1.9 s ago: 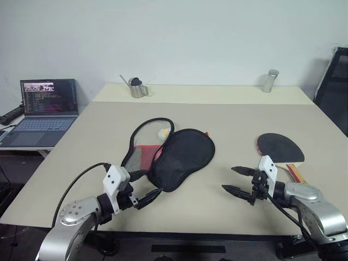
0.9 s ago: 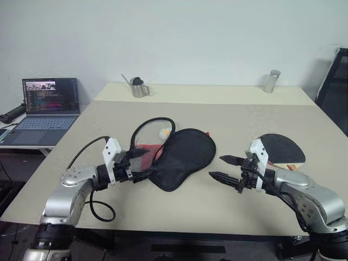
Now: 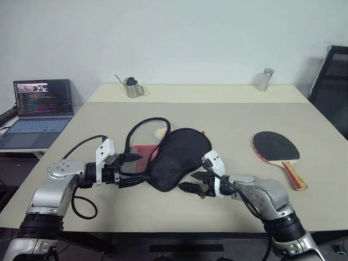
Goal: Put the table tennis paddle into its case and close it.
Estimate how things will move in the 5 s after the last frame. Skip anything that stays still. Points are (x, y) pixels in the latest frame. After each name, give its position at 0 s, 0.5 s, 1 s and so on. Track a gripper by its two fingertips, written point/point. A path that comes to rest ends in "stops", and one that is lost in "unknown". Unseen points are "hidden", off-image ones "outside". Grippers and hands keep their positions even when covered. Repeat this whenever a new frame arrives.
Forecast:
table tennis paddle: (278, 152) (271, 150) (268, 149) stops
black and red paddle case: (164, 154) (159, 154) (158, 152) (163, 148) (178, 149) (186, 150) (192, 151) stops
white duck zipper charm: (160, 134) (155, 134) (153, 133) (155, 132) (159, 133) (160, 135) stops
left gripper: (143, 157)/(150, 177) (142, 157)/(150, 177) (143, 156)/(150, 177) (146, 155)/(153, 175) (161, 150)/(166, 172) (168, 150)/(172, 173) (173, 150)/(176, 173) (175, 150)/(178, 173) (180, 144)/(184, 168) stops
right gripper: (190, 175)/(177, 185) (180, 171)/(168, 182) (175, 168)/(166, 176) (186, 164)/(183, 168) (209, 160)/(208, 164) (221, 157)/(219, 160) (229, 155)/(228, 158) (240, 145)/(238, 147) (275, 151)/(261, 154) (281, 156)/(268, 160) (279, 160)/(270, 163)

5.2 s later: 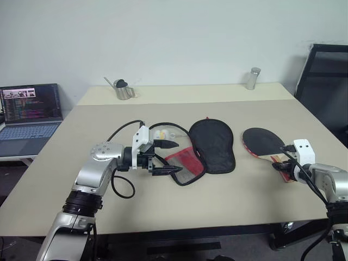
table tennis paddle: (266, 148) (243, 110) (209, 133) (213, 139) stops
black and red paddle case: (191, 151) (191, 150) (192, 150) (192, 150) (192, 150) (192, 150) (192, 150) (194, 149) (201, 143) (216, 139) (215, 143)
left gripper: (179, 145)/(183, 169) (169, 148)/(174, 170) (169, 149)/(175, 171) (169, 149)/(175, 171) (169, 150)/(175, 172) (166, 152)/(172, 173) (154, 155)/(161, 175) (155, 146)/(164, 163) (180, 133)/(188, 151) (207, 125)/(215, 143) (193, 122)/(202, 140)
right gripper: (278, 162)/(271, 165) (256, 129)/(249, 131) (220, 149)/(214, 151) (222, 153)/(217, 155) (223, 152)/(216, 155) (225, 147)/(214, 156) (229, 134)/(215, 149) (228, 136)/(218, 156) (238, 142)/(227, 161) (259, 148)/(247, 165) (253, 142)/(238, 153)

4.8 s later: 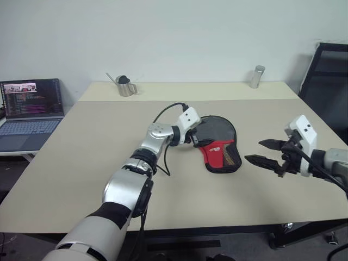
table tennis paddle: (216, 139) (214, 138) (213, 138) (209, 138) (200, 141) (183, 154) (180, 171) (180, 175) (180, 177) stops
black and red paddle case: (216, 144) (214, 143) (213, 143) (209, 143) (200, 147) (184, 161) (180, 178) (180, 184) (180, 185) stops
white duck zipper charm: hidden (164, 133) (162, 132) (159, 133) (155, 133) (153, 133) (157, 139) (158, 141) stops
left gripper: (206, 123)/(215, 141) (175, 121)/(182, 139) (164, 117)/(175, 135) (161, 127)/(171, 145) (156, 142)/(163, 162) (155, 159)/(160, 181) (154, 171)/(158, 196) (153, 168)/(157, 193) (152, 162)/(156, 185) (146, 147)/(156, 165) (141, 137)/(155, 149)
right gripper: (258, 142)/(244, 157) (244, 142)/(228, 147) (237, 144)/(222, 148) (227, 146)/(219, 149) (211, 153)/(208, 155) (194, 166)/(190, 169) (192, 184)/(188, 187) (198, 179)/(190, 186) (204, 168)/(191, 180) (194, 162)/(180, 177) (178, 169)/(167, 183)

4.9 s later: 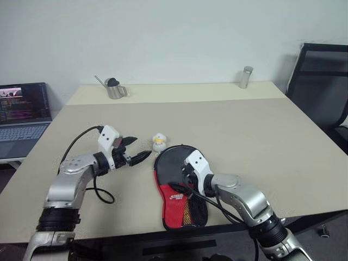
white duck zipper charm: (159, 142) (159, 141) (160, 142) (160, 142) (169, 136) (177, 129) hidden hidden hidden hidden hidden
left gripper: (138, 138)/(152, 151) (156, 132)/(170, 140) (157, 136)/(168, 142) (158, 139)/(166, 142) (167, 133)/(174, 137) (175, 128)/(182, 132) (186, 132)/(191, 136) (192, 135)/(196, 139) (199, 134)/(203, 137) (209, 135)/(213, 138) (216, 132)/(221, 143)
right gripper: (178, 170)/(167, 184) (177, 168)/(166, 181) (176, 166)/(165, 179) (173, 160)/(162, 172) (177, 162)/(166, 174) (181, 164)/(170, 176) (180, 166)/(170, 179) (178, 168)/(168, 181) stops

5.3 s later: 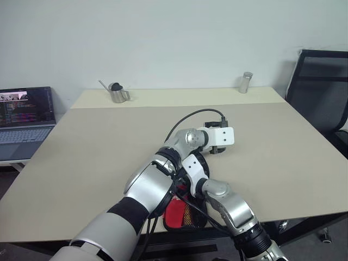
table tennis paddle: (183, 179) (183, 179) (184, 179) (182, 179) (182, 179) (181, 179) (181, 179) (182, 179) (186, 179) (190, 180) (193, 181)
black and red paddle case: (183, 188) (183, 188) (184, 187) (182, 187) (182, 188) (181, 188) (181, 188) (182, 188) (186, 188) (190, 188) (193, 189)
white duck zipper charm: hidden (206, 141) (207, 140) (204, 140) (203, 141) (202, 141) (200, 139) (200, 136) (225, 148) (231, 175) (231, 206)
left gripper: (217, 125)/(225, 148) (189, 109)/(203, 119) (170, 126)/(181, 142) (171, 149)/(179, 167) (171, 153)/(179, 171) (174, 155)/(183, 173) (181, 158)/(190, 177) (185, 166)/(190, 187) (190, 166)/(194, 186) (194, 166)/(198, 186) (197, 166)/(200, 186)
right gripper: (176, 171)/(166, 183) (178, 170)/(169, 184) (193, 162)/(179, 178) (205, 143)/(193, 150) (210, 132)/(201, 131) (201, 135)/(191, 141) (199, 137)/(193, 144) (200, 134)/(194, 140) (225, 145)/(219, 151) (233, 172)/(226, 178) (236, 203)/(227, 210)

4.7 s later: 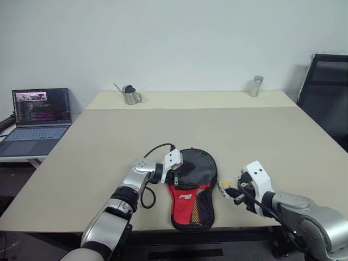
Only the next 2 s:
white duck zipper charm: (229, 187) (233, 219) (229, 235) (220, 242) (211, 248)
right gripper: (233, 184)/(225, 190) (237, 216)/(228, 224) (236, 216)/(227, 226) (232, 194)/(221, 208) (227, 172)/(215, 191)

